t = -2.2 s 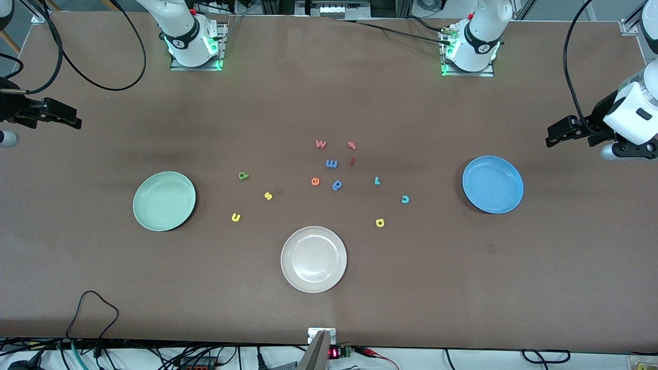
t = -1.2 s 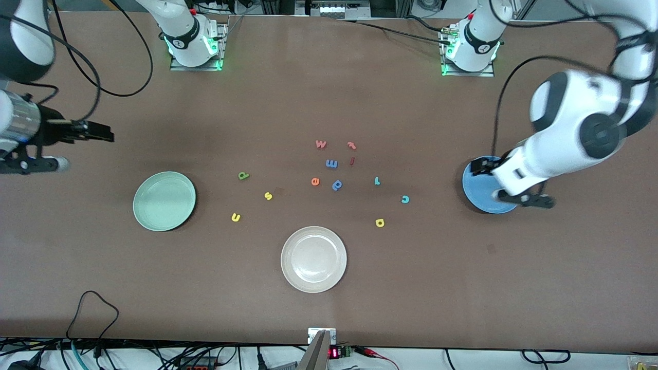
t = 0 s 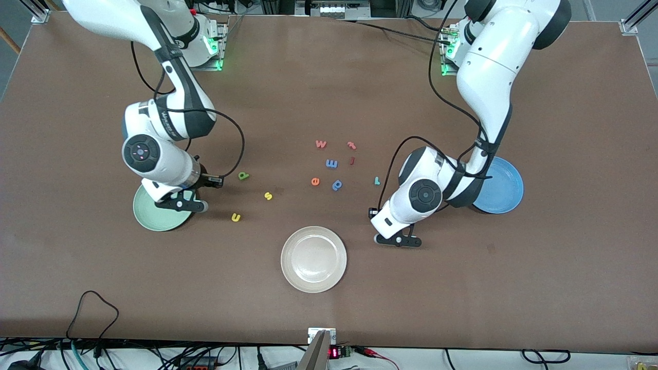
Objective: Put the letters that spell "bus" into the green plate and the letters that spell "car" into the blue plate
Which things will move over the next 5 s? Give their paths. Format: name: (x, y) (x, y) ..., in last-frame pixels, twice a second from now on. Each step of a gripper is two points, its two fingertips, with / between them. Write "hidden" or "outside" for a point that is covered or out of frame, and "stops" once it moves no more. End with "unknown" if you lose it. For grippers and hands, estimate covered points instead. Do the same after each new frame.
yellow letter u: (235, 217) (235, 217) (235, 217) (235, 217) hidden hidden hidden hidden hidden hidden (173, 192)
robot's left gripper: (376, 219)/(391, 220) (370, 220)/(384, 221) (373, 221)/(387, 223) (374, 222)/(386, 222) (378, 224)/(385, 224) (421, 216)/(430, 216) (463, 192)/(471, 193) (484, 188)/(492, 189) (481, 185)/(491, 185) (475, 187)/(496, 189) (422, 195)/(439, 197)
robot's right gripper: (203, 184)/(216, 185) (215, 195)/(228, 196) (220, 207)/(233, 208) (226, 213)/(239, 215) (227, 215)/(240, 218) (228, 217)/(240, 220) (232, 216)/(244, 219) (235, 218)/(242, 219) (222, 221)/(229, 222) (167, 197)/(174, 198) (163, 192)/(184, 192)

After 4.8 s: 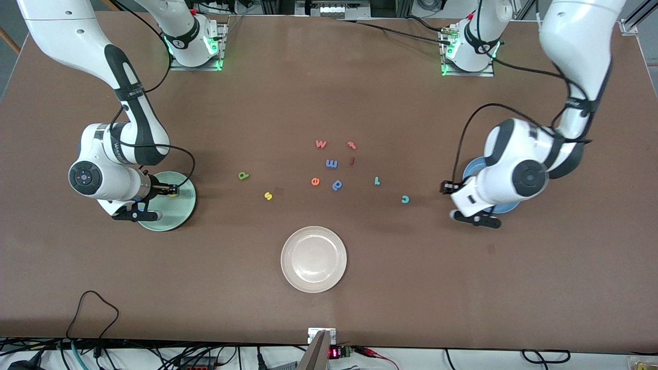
robot's left gripper: (445, 192)/(464, 196) (401, 199)/(417, 200) (397, 203)/(413, 204) (397, 203)/(412, 203) (397, 202)/(409, 202) (398, 202)/(410, 203) (398, 202)/(409, 202) (398, 202)/(405, 202) (439, 201)/(446, 201) (495, 187)/(502, 187) (491, 183)/(500, 183)
robot's right gripper: (162, 191)/(175, 192) (192, 188)/(211, 189) (229, 179)/(242, 178) (239, 180)/(251, 179) (239, 180)/(252, 179) (237, 181)/(250, 179) (237, 181)/(249, 179) (237, 179)/(249, 177) (238, 179)/(248, 177) (221, 185)/(232, 184) (159, 198)/(170, 197)

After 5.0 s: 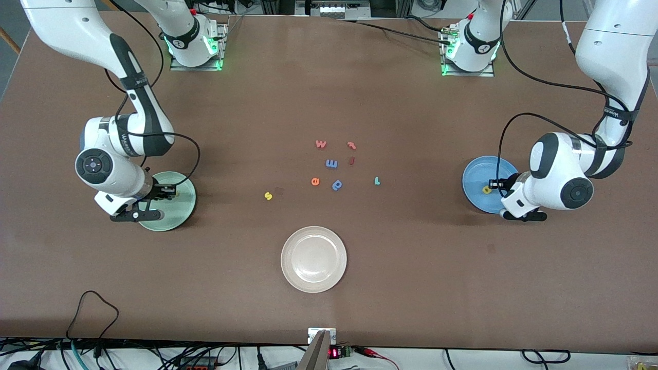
yellow letter s: (268, 195) (268, 195) (268, 195) (268, 195) hidden hidden hidden hidden hidden hidden (158, 201)
robot's left gripper: (491, 183)/(500, 183) (482, 182)/(501, 184) (424, 182)/(438, 184) (378, 183)/(388, 184) (370, 186)/(380, 186) (371, 184)/(380, 184) (370, 182)/(380, 181) (371, 180)/(377, 180) (397, 184)/(399, 184) (455, 180)/(458, 179) (491, 173)/(494, 172)
robot's right gripper: (157, 198)/(169, 198) (151, 200)/(174, 200) (192, 197)/(217, 195) (238, 188)/(253, 185) (255, 195)/(267, 190) (261, 199)/(273, 193) (262, 197)/(274, 192) (266, 196)/(272, 193) (255, 202)/(260, 200) (187, 203)/(193, 202) (151, 197)/(162, 196)

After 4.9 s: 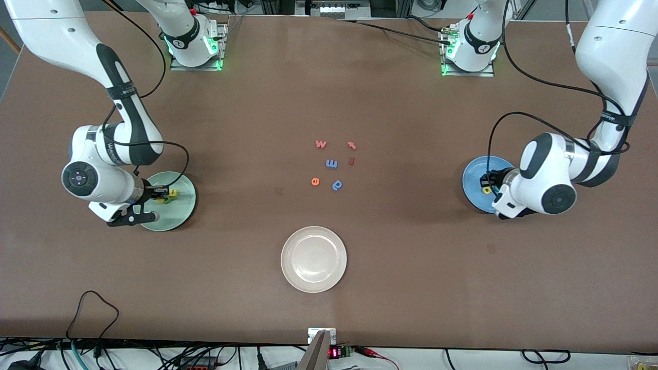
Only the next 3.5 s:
robot's left gripper: (488, 174)/(491, 173) (484, 173)/(495, 171) (492, 192)/(521, 187) (522, 208)/(556, 208) (558, 202)/(597, 200) (569, 170)/(608, 168) (554, 152)/(592, 151) unknown
robot's right gripper: (155, 197)/(163, 196) (123, 197)/(153, 194) (50, 151)/(92, 151) (36, 140)/(77, 142) stops

